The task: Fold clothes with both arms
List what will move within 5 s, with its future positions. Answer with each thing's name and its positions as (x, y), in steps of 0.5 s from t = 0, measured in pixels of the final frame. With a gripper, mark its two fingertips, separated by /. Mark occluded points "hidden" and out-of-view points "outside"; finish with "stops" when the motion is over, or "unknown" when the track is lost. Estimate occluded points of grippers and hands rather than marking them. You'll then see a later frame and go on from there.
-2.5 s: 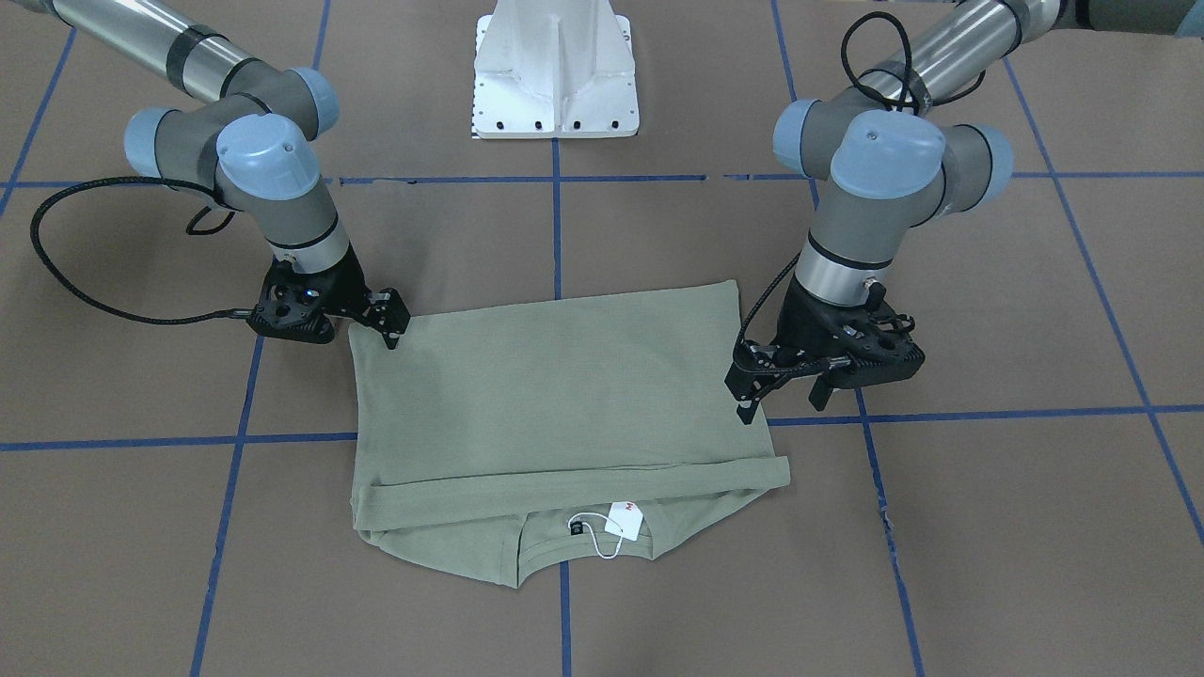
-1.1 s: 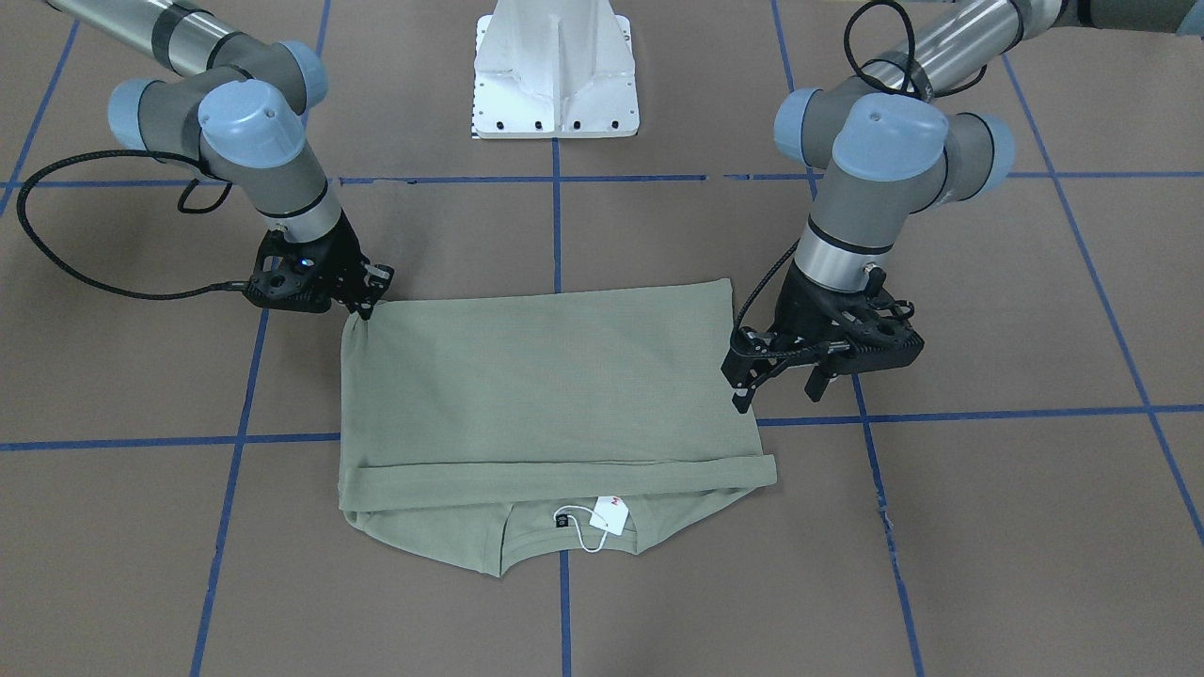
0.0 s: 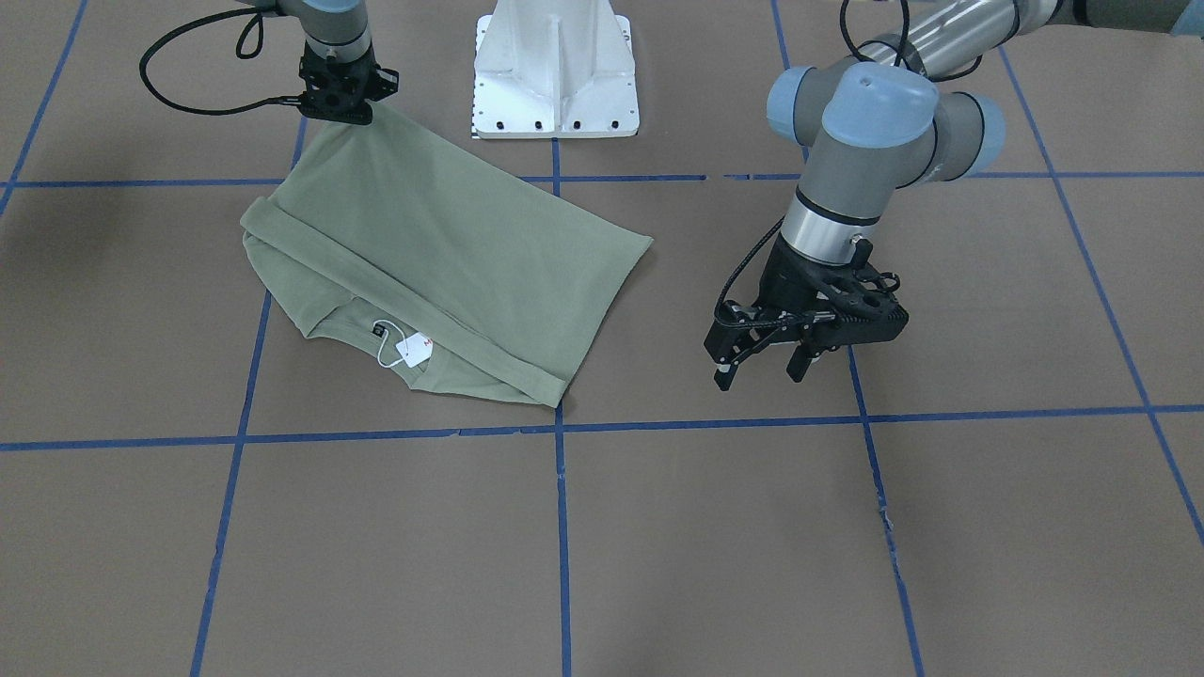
olive green T-shirt: (436, 267) (431, 259) (429, 255) (429, 254) (429, 254) (429, 254) (429, 254) (467, 291) (507, 328) (524, 359) (535, 387)
robot's left gripper: (788, 376)/(721, 382) (739, 340)/(675, 342) (659, 251)/(604, 256) (645, 221)/(593, 232) (650, 228)/(601, 240) (631, 239)/(617, 242) (635, 257)/(633, 258) (682, 329)/(679, 330) (690, 443)/(687, 443) (652, 527)/(649, 527) (653, 541)/(632, 544)
robot's right gripper: (362, 95)/(357, 94) (388, 105)/(342, 98) (362, 156)/(296, 151) (338, 196)/(269, 195) (343, 206)/(274, 205) (342, 207)/(273, 206) (339, 209)/(270, 208) (338, 210)/(268, 209) stops

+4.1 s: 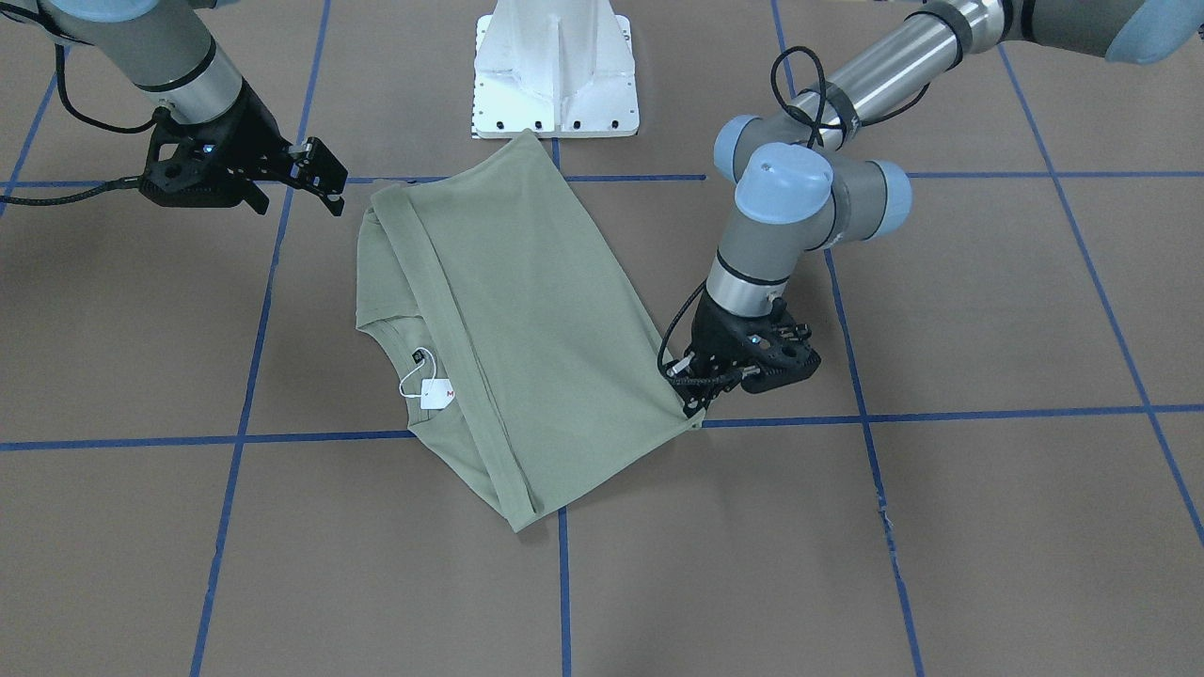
olive green T-shirt: (515, 337) (526, 365) (536, 391) stops
robot's left gripper: (686, 466)/(683, 467) (644, 534)/(642, 535) (665, 542)/(630, 546) (755, 499)/(685, 499) (787, 408)/(714, 402) (776, 370)/(702, 362) stops
robot's right gripper: (340, 211)/(270, 210) (342, 212)/(273, 212) (346, 220)/(276, 221) (395, 237)/(324, 240) (462, 247)/(394, 250) (490, 234)/(426, 236) (486, 222)/(424, 224) (483, 223)/(422, 225) (481, 224)/(421, 226) (478, 224)/(418, 227) (461, 225)/(400, 227)

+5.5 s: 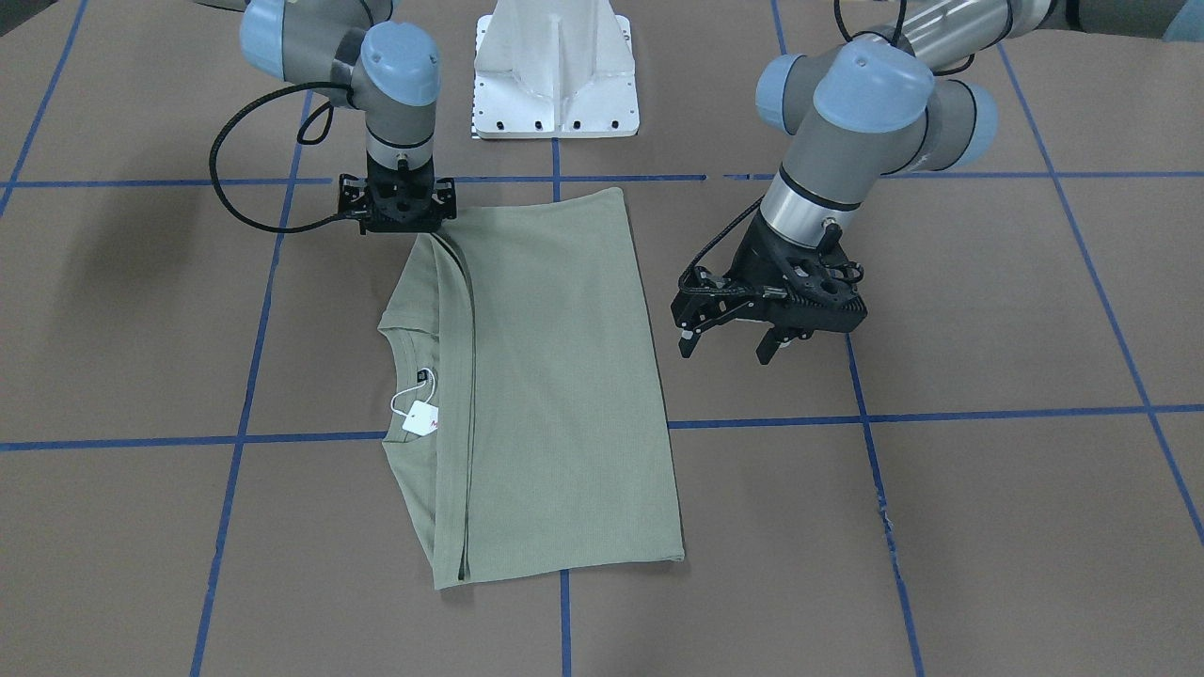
robot's right gripper: (427, 231)/(365, 231) (410, 227)/(346, 227) (456, 254)/(390, 258) (465, 298)/(398, 303) (459, 295)/(395, 302) (453, 290)/(390, 296) (445, 292)/(382, 298) (420, 304)/(354, 310) (362, 317)/(293, 324) (403, 337)/(331, 347) (463, 414)/(393, 428)

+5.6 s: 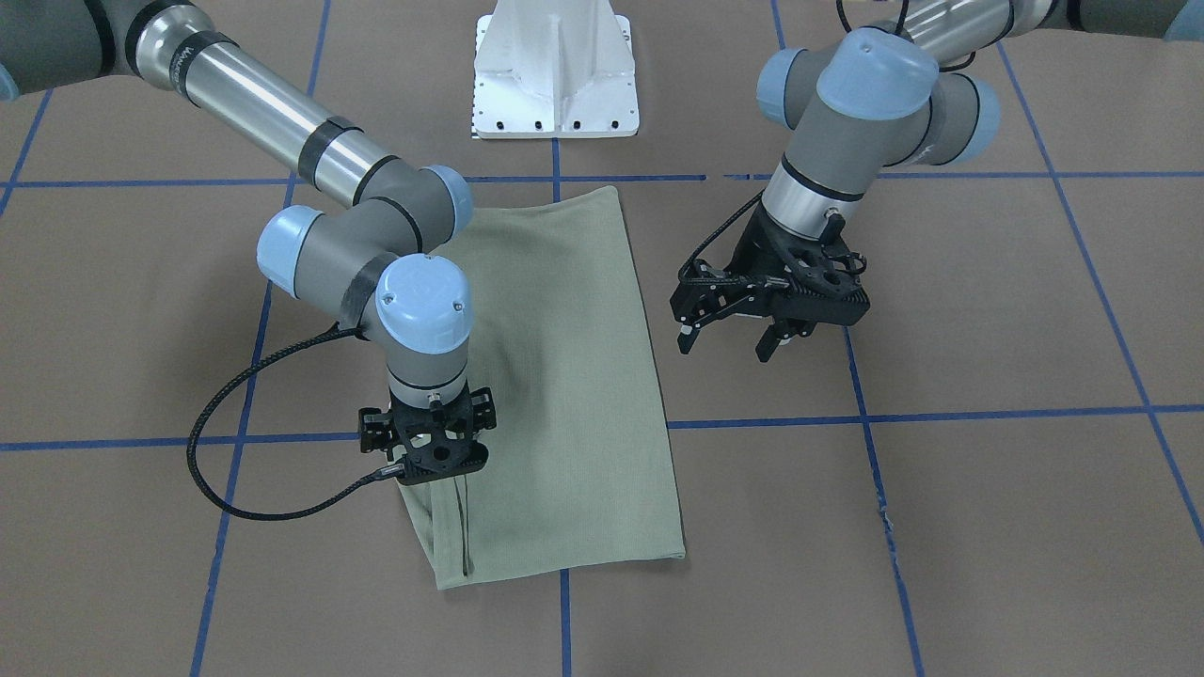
robot's left gripper: (756, 358)/(684, 349) (755, 358)/(683, 349) (752, 357)/(680, 348) (752, 357)/(680, 347) (719, 320)/(652, 314) (653, 214)/(599, 220) (632, 174)/(585, 188) (620, 194)/(577, 208) (616, 201)/(584, 211) (602, 207)/(600, 207) (603, 188)/(601, 188)
robot's right gripper: (465, 440)/(394, 454) (454, 446)/(382, 460) (412, 460)/(338, 476) (358, 478)/(280, 498) (375, 412)/(300, 431) (340, 292)/(272, 307) (337, 246)/(271, 258) (338, 246)/(272, 258) (338, 247)/(272, 258) (339, 246)/(273, 258) (371, 241)/(307, 247)

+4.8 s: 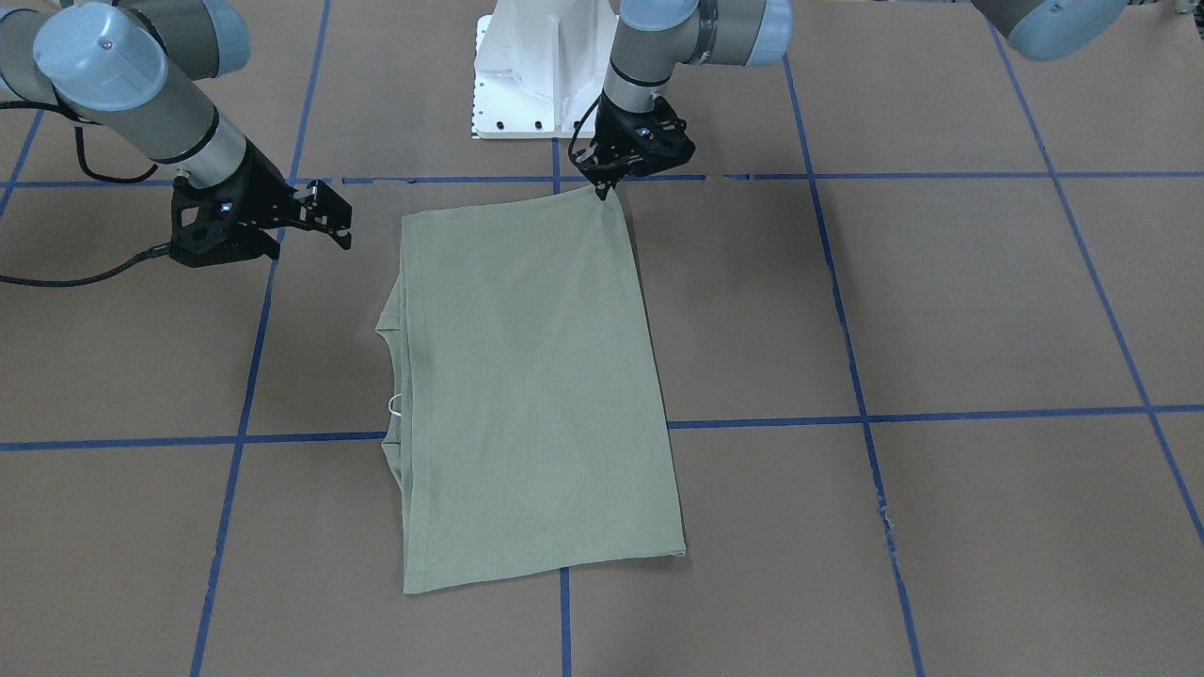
olive green T-shirt: (529, 389) (530, 385) (532, 380) (532, 378) (532, 378) (532, 377) (532, 374) (532, 372) (534, 356) (535, 333) (537, 310)
robot's left gripper: (603, 197)/(601, 198) (603, 183)/(601, 184) (599, 180)/(596, 181) (597, 179)/(595, 179) (595, 177)/(593, 178) (595, 177)/(593, 177) (595, 176)/(592, 177) (594, 176)/(592, 177) (594, 172)/(591, 172) (604, 144)/(602, 144) (607, 114)/(605, 114)
robot's right gripper: (348, 245)/(282, 255) (415, 226)/(355, 226) (464, 199)/(411, 188) (481, 201)/(430, 183) (478, 213)/(428, 192) (473, 221)/(423, 200) (472, 220)/(426, 200) (457, 215)/(450, 212) (466, 207)/(464, 206) (478, 172)/(476, 171) (489, 132)/(487, 131)

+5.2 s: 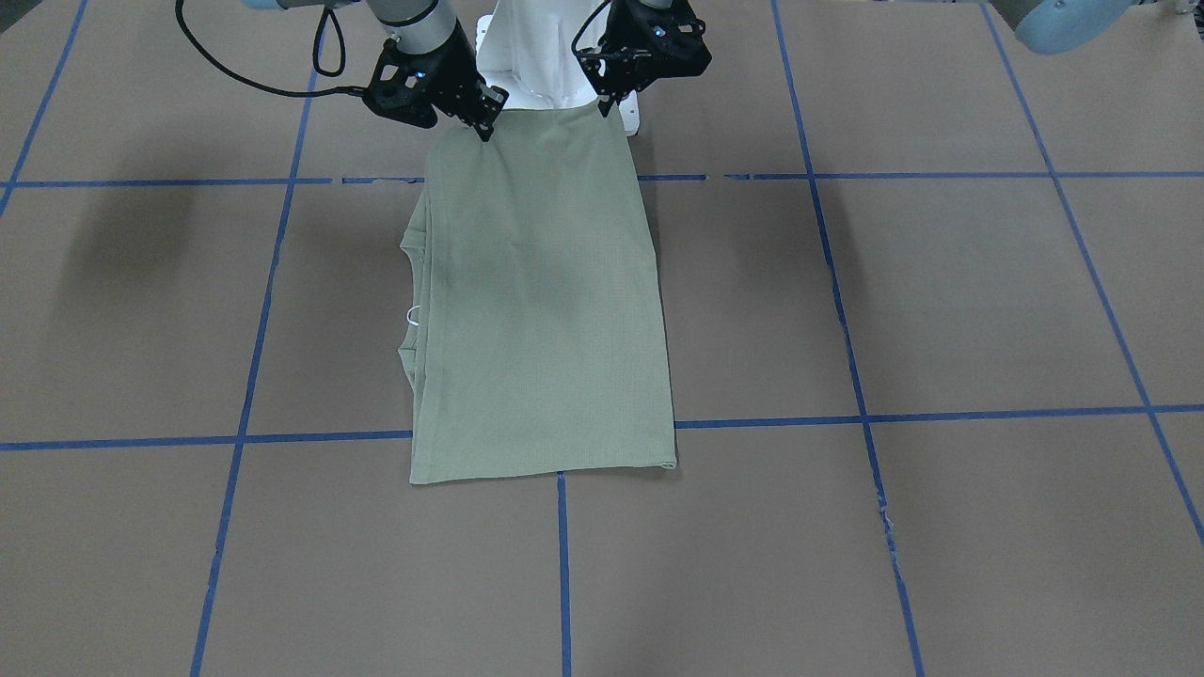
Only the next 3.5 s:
olive green T-shirt: (538, 301) (538, 326) (538, 351) (536, 367) (534, 380) stops
robot's left gripper: (608, 119)/(605, 119) (613, 180)/(611, 180) (617, 290)/(614, 290) (623, 370)/(621, 371) (681, 417)/(644, 430) (756, 417)/(691, 434) (946, 404)/(869, 402) outside/(1175, 382)
robot's right gripper: (484, 148)/(481, 148) (465, 236)/(463, 235) (472, 312)/(470, 311) (472, 364)/(470, 363) (454, 437)/(429, 420) (423, 476)/(361, 442) (203, 492)/(117, 478) outside

